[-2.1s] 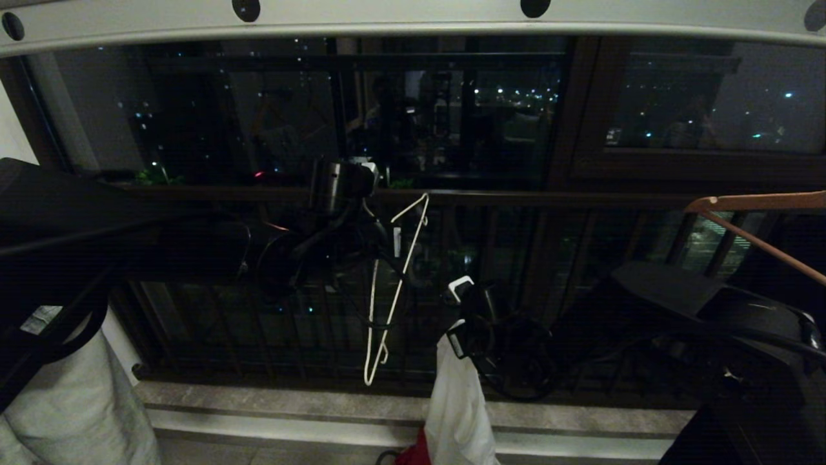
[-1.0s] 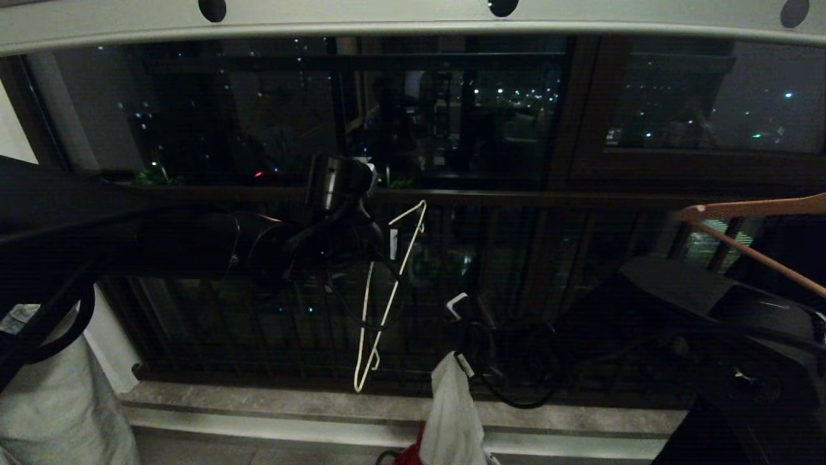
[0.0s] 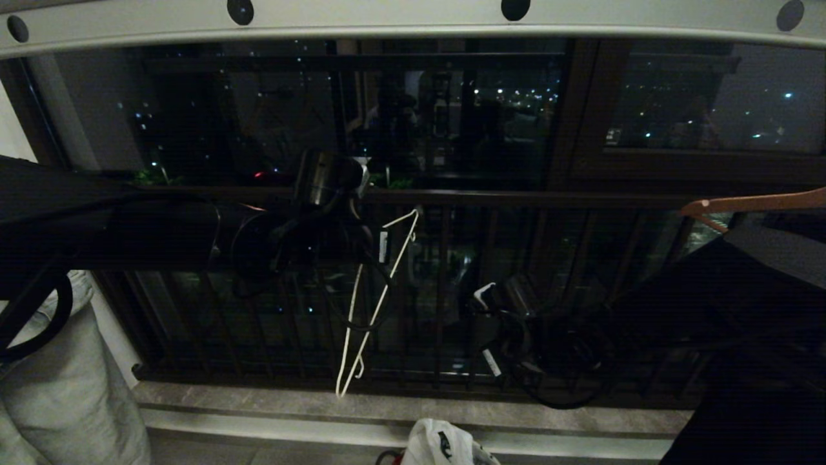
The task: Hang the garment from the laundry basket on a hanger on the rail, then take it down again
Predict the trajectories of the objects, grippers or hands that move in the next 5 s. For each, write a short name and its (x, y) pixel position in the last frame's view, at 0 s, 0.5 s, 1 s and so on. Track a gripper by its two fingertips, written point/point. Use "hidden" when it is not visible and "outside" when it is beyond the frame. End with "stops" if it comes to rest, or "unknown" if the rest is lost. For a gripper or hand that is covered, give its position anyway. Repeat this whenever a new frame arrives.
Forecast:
white wire hanger: (377, 283) (378, 313) (368, 323) (352, 304) (400, 253) (449, 206) (477, 194) (485, 187) (475, 198) (461, 215) (444, 236)
robot's left gripper: (374, 239)/(377, 239) (388, 268)/(391, 269) (372, 280)/(376, 281) (355, 241)/(359, 242) (416, 200)/(421, 201) (472, 139)/(478, 140) (502, 136)/(508, 137) (507, 135)/(512, 136) (496, 142)/(501, 143) (461, 128)/(513, 142) (396, 110)/(486, 121)
robot's right gripper: (488, 352)/(511, 338) (519, 330)/(520, 330) (522, 327)/(523, 327) stops

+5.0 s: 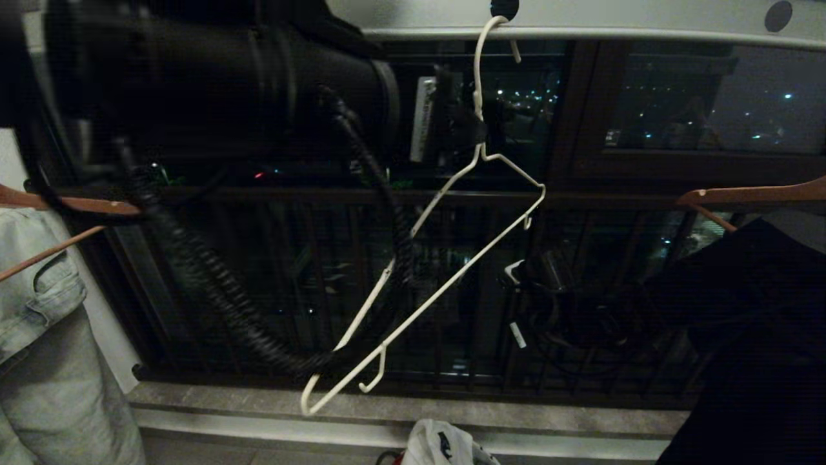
white wire hanger: (444, 236) (469, 255) (464, 252) (456, 248) (450, 243) (450, 233) (476, 257) (486, 264) (493, 267) stops
robot's left gripper: (396, 110)/(486, 121) (292, 189)/(325, 196) (162, 284)/(165, 285) outside outside outside outside outside outside stops
robot's right gripper: (525, 322)/(526, 322) (548, 339)/(549, 338) (634, 361)/(635, 360) outside outside outside outside outside stops

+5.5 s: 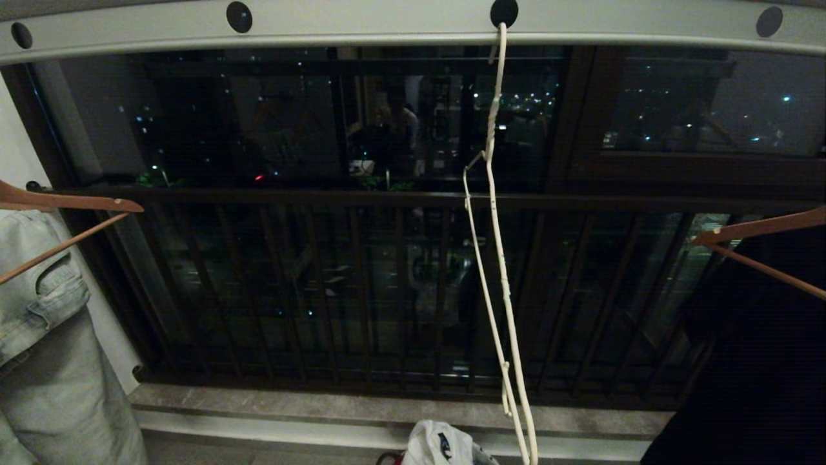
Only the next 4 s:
white wire hanger: (497, 262) (507, 270) (523, 275) (517, 272) (512, 264) (509, 261) (518, 264) (537, 268) (549, 275)

